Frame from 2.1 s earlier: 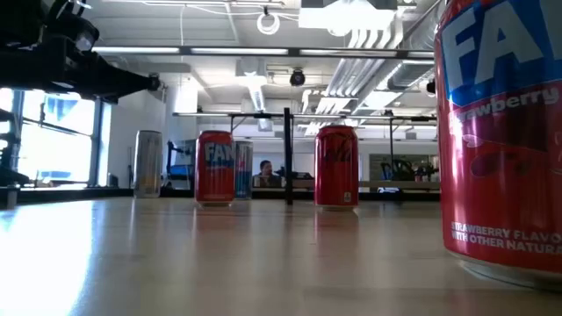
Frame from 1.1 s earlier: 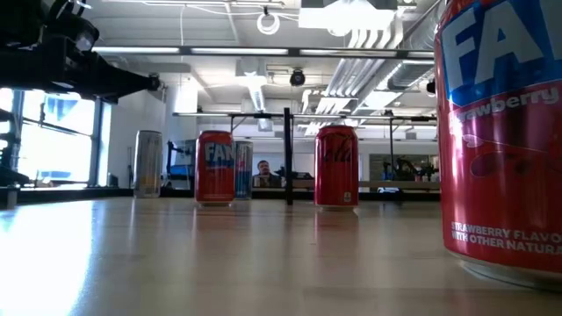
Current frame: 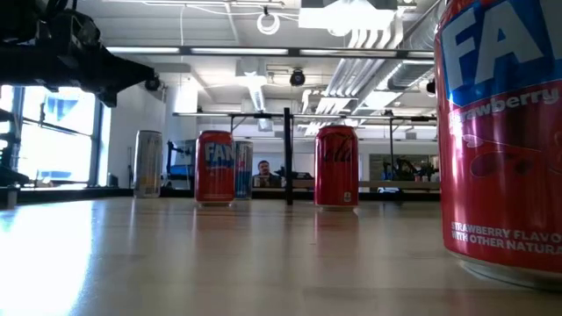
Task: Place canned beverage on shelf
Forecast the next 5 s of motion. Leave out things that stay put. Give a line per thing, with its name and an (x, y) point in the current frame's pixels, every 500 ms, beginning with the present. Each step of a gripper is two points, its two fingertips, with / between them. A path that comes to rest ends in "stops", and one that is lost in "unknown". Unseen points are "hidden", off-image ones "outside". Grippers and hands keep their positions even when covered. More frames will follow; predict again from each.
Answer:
robot's left gripper: (154, 72)/(154, 72) (156, 69)/(156, 68) (179, 57)/(179, 57) (208, 77)/(208, 77) (254, 52)/(254, 52) (313, 69)/(313, 69) (339, 85)/(339, 82) (335, 98)/(343, 92) (335, 126)/(345, 119) (335, 132)/(346, 128) (332, 129)/(344, 125)

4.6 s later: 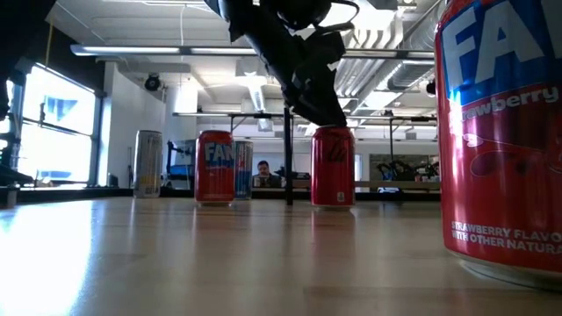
robot's left gripper: (334, 129)/(345, 126) (332, 128)/(345, 124) (329, 133)/(342, 129) (327, 130)/(339, 129) (322, 75)/(331, 69) (322, 80)/(324, 77) (327, 99)/(346, 83) (321, 121)/(339, 118) (323, 132)/(341, 128) (324, 131)/(343, 128) (315, 129)/(331, 124)

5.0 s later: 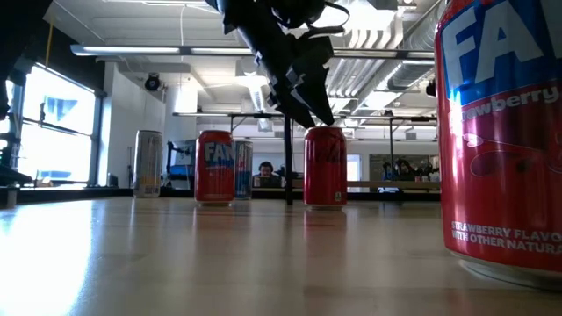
red Coca-Cola can: (325, 168) (325, 168) (325, 168) (332, 145) (339, 123) (346, 101) (339, 118) (332, 135) (327, 149) stops
robot's left gripper: (315, 129)/(331, 124) (314, 132)/(331, 127) (322, 135)/(339, 129) (325, 153)/(343, 150) (330, 145)/(346, 140) (339, 92)/(359, 77) (318, 109)/(337, 100) (319, 138)/(338, 134) (321, 136)/(343, 131) (325, 110)/(346, 104) (342, 122)/(346, 122)

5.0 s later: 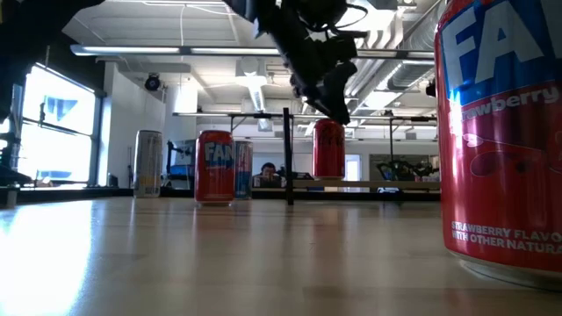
robot's left gripper: (342, 122)/(346, 122) (345, 107)/(345, 107) (337, 129)/(337, 129) (337, 137)/(337, 137) (333, 134)/(333, 134) (332, 132)/(332, 132) (355, 105)/(355, 105) (300, 45)/(300, 45) (232, 50)/(232, 50) (206, 89)/(206, 89) (211, 93)/(211, 93)
robot's right gripper: (427, 92)/(427, 92) (427, 92)/(427, 92) (426, 92)/(426, 92) (426, 93)/(426, 93) (426, 92)/(426, 92) (426, 92)/(426, 92) (426, 92)/(426, 92) (426, 93)/(426, 93) (426, 84)/(426, 84) (421, 54)/(421, 54) (370, 74)/(370, 74)

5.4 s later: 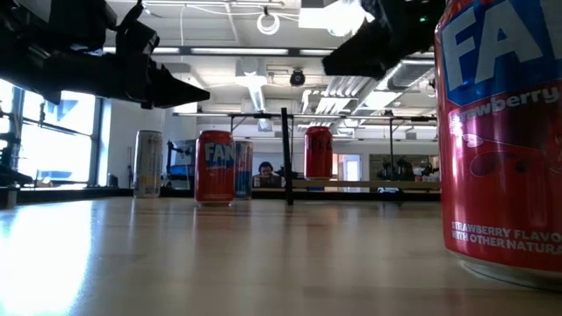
robot's left gripper: (211, 96)/(211, 96) (206, 97)/(206, 97) (191, 87)/(191, 87) (190, 89)/(190, 89) (190, 90)/(190, 90) stops
robot's right gripper: (319, 66)/(321, 73) (230, 101)/(242, 107) (209, 121)/(222, 125) (207, 129)/(220, 132) (203, 137)/(216, 140) (204, 135)/(217, 137) (212, 115)/(225, 119) (213, 119)/(224, 126) (208, 131)/(218, 136) (206, 128)/(217, 133) (240, 103)/(243, 104)

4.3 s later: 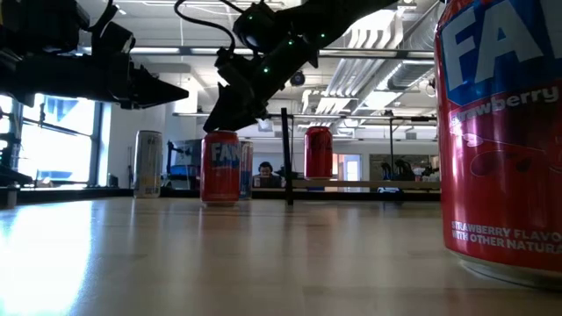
red Fanta can: (220, 168) (220, 168) (220, 168) (220, 168) (218, 169) (217, 168) (221, 128) (273, 45) (356, 81) (383, 124) (396, 154)
robot's right gripper: (207, 133)/(218, 138) (217, 108)/(227, 111) (253, 109)/(254, 110) (230, 130)/(243, 135) (213, 132)/(226, 136) (208, 143)/(219, 147) (207, 100)/(217, 108) (271, 11)/(280, 21) (353, 57)/(364, 59) (381, 128)/(392, 128) (387, 139)/(400, 140)

